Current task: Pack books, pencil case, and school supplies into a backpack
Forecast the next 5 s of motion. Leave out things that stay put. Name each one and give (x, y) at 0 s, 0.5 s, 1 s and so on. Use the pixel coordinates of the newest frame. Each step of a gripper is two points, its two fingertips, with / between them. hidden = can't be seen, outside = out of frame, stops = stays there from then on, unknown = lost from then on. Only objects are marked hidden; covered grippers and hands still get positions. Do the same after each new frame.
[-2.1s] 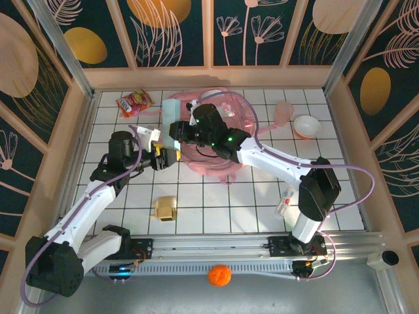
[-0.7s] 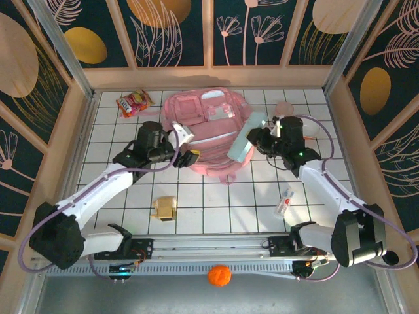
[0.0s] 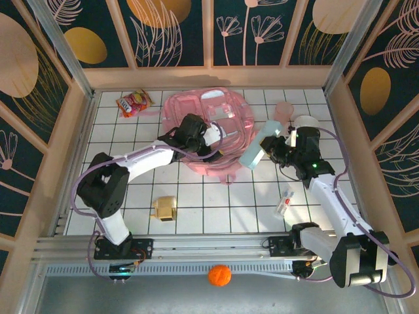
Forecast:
pink backpack: (208, 132) (208, 132) (208, 137) (208, 139) (208, 141) (209, 142) (209, 142) (209, 143) (209, 142) (208, 139) (208, 138)
light blue pencil case: (261, 145) (261, 145) (261, 145) (248, 149) (225, 144) (217, 141) hidden hidden hidden hidden hidden
robot's left gripper: (213, 134)/(222, 152) (216, 138)/(221, 145) (214, 126)/(214, 126) (215, 125)/(215, 125) (217, 123)/(217, 123) (220, 122)/(220, 122) (220, 121)/(220, 121) (217, 119)/(217, 119) (210, 116)/(210, 116) stops
robot's right gripper: (260, 143)/(262, 146) (260, 144)/(262, 147) (260, 143)/(262, 146) (248, 148)/(250, 151) (224, 146)/(225, 149) (210, 132)/(211, 136) (205, 127)/(206, 132) (216, 136)/(218, 146) (210, 144)/(218, 151) (179, 185)/(192, 188) (154, 216)/(171, 216)

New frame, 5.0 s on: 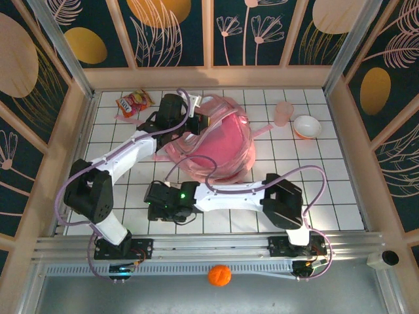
yellow pencil sharpener: (165, 208) (165, 208) (165, 208) (168, 207) (172, 201) (195, 169) (224, 144) (210, 137) (204, 140) hidden hidden
robot's left gripper: (208, 119)/(209, 119) (211, 115)/(211, 115) (211, 115)/(211, 115) (211, 116)/(211, 116) (210, 116)/(210, 116) (207, 117)/(207, 117) (207, 116)/(207, 116) (206, 114)/(206, 114) (204, 116)/(204, 116) (216, 141)/(217, 142) (198, 129)/(211, 135)
robot's right gripper: (154, 216)/(171, 216) (157, 217)/(177, 215) (162, 211)/(181, 208) (165, 212)/(181, 208) (165, 205)/(179, 202) (192, 173)/(207, 174) (220, 148)/(232, 152) (208, 139)/(219, 144) (213, 135)/(227, 141) (237, 130)/(251, 135) (218, 144)/(234, 137)

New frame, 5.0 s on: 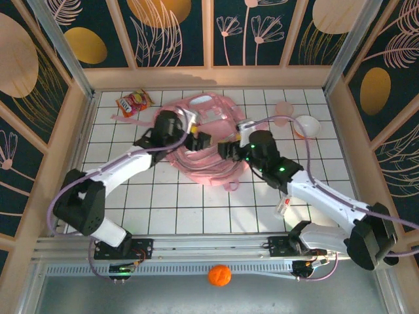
pink backpack: (202, 138) (202, 138) (202, 138) (202, 138) (201, 137) (199, 136) (198, 135) (194, 135) (190, 135) stops
robot's left gripper: (198, 130)/(212, 136) (170, 148)/(182, 148) (173, 165)/(184, 164) (171, 160)/(182, 161) (172, 161)/(181, 162) (180, 165)/(183, 166) (185, 168)/(186, 168) (201, 175)/(201, 175) (195, 160)/(200, 171) (186, 153)/(189, 172) (192, 155)/(192, 158)
robot's right gripper: (219, 144)/(235, 136) (206, 168)/(212, 152) (206, 167)/(214, 153) (210, 155)/(222, 151) (210, 154)/(222, 153) (212, 147)/(223, 147) (212, 144)/(222, 145) (208, 142)/(217, 144) (210, 138)/(220, 138) (214, 146)/(224, 144) (216, 147)/(226, 148)

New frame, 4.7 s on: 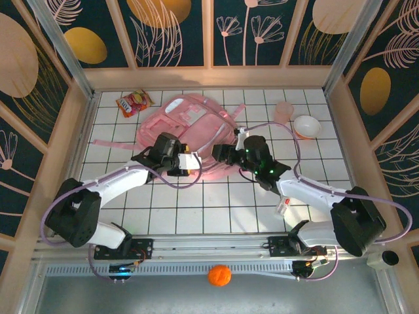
robot's left gripper: (188, 151)/(190, 167) (194, 158)/(194, 158) (190, 150)/(194, 168) (197, 144)/(199, 163) (201, 144)/(202, 157) (204, 148)/(204, 148) (205, 146)/(205, 147) (205, 146)/(205, 146) (205, 146)/(205, 146) (204, 145)/(204, 145) (195, 143)/(200, 151)
robot's right gripper: (212, 148)/(223, 147) (215, 146)/(225, 147) (210, 143)/(219, 144) (211, 141)/(220, 142) (214, 143)/(223, 144) (219, 149)/(229, 149) (217, 160)/(227, 155) (215, 160)/(223, 156) (218, 158)/(220, 157) (224, 152)/(224, 152) (221, 156)/(221, 156)

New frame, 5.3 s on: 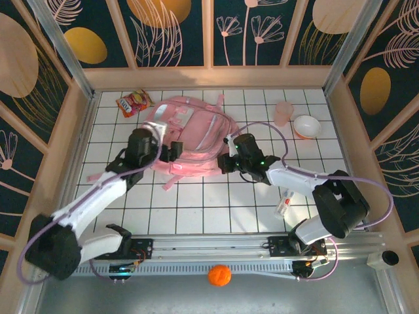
pink backpack: (190, 136) (185, 139) (187, 139) (189, 139) (189, 139) (188, 140) (185, 143) stops
robot's left gripper: (162, 138)/(181, 143) (149, 155)/(163, 149) (154, 141)/(166, 132) (163, 166)/(169, 155) (173, 174)/(177, 166) (174, 167)/(174, 167) (159, 161)/(159, 161) (144, 149)/(149, 143) (164, 167)/(169, 161) (168, 170)/(173, 163) (170, 175)/(174, 168)
robot's right gripper: (217, 161)/(218, 161) (201, 174)/(201, 174) (188, 177)/(188, 177) (184, 177)/(184, 177) (183, 176)/(183, 176) (190, 176)/(190, 176) (197, 172)/(197, 172) (181, 179)/(181, 179) stops

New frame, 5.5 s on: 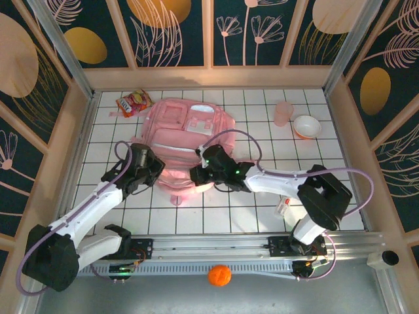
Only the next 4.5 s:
robot's left gripper: (162, 166)/(162, 165) (158, 163)/(163, 158) (178, 171)/(187, 163) (182, 170)/(183, 167) (164, 164)/(164, 164) (171, 165)/(180, 158) (170, 166)/(170, 166) (168, 169)/(168, 169) stops
robot's right gripper: (191, 174)/(191, 174) (197, 169)/(197, 169) (197, 172)/(197, 172) (196, 173)/(196, 173) (200, 164)/(200, 164) (201, 164)/(201, 164) (204, 162)/(204, 162) (219, 153)/(219, 153) (200, 173)/(206, 169) (202, 174)/(210, 170)

